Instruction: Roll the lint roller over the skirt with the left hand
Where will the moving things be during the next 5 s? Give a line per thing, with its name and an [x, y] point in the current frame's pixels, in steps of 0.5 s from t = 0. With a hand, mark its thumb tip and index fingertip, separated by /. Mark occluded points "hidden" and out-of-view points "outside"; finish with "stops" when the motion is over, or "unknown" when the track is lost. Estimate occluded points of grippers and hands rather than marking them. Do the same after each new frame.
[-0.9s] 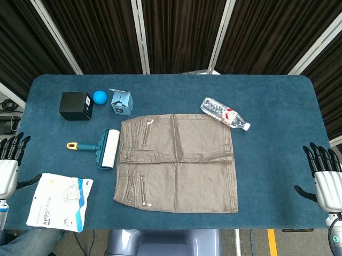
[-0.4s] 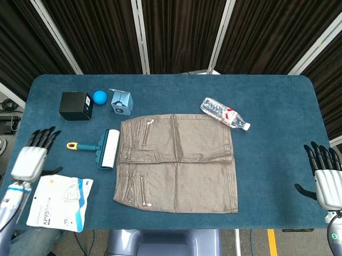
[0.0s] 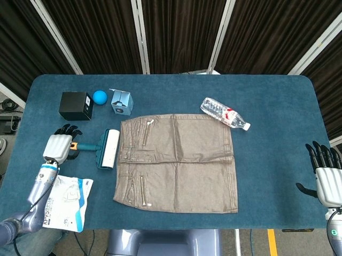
teal and white lint roller: [99, 148] [99, 148] [99, 148] [99, 148] [102, 146] [112, 141] [126, 142] [147, 150] [174, 163] [167, 158] [133, 143]
left robot hand: [79, 153]/[82, 133] [88, 153]/[92, 137] [95, 153]/[99, 141] [95, 152]/[98, 143] [97, 150]/[101, 140] [105, 145]/[112, 133] [120, 146]/[128, 133] [144, 154]/[152, 142] [170, 166]/[179, 155] [163, 162]/[171, 152] [129, 147]/[136, 138]
right robot hand: [296, 183]/[306, 144] [298, 182]/[309, 143] [299, 182]/[311, 142] [300, 181]/[312, 142] [300, 181]/[312, 141] [302, 180]/[316, 141] [306, 179]/[321, 140] [309, 178]/[327, 139] [312, 178]/[331, 139] [313, 178]/[332, 139] [309, 179]/[326, 140]

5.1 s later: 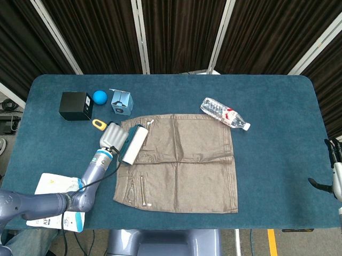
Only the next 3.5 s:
teal and white lint roller: [125, 140] [136, 147] [161, 160] [159, 159] [127, 145] [103, 140] [94, 143] [94, 143]
left robot hand: [122, 144]/[128, 135] [132, 150]/[139, 141] [158, 163]/[165, 155] [156, 163]/[163, 154] [124, 148]/[130, 139] [100, 145]/[104, 135] [90, 143]/[90, 124] [73, 150]/[67, 116]
right robot hand: [308, 179]/[325, 140] [308, 178]/[324, 139] [312, 178]/[332, 139] [313, 179]/[332, 139] [310, 179]/[327, 140] [305, 180]/[320, 141] [301, 181]/[315, 142] [299, 183]/[313, 143]

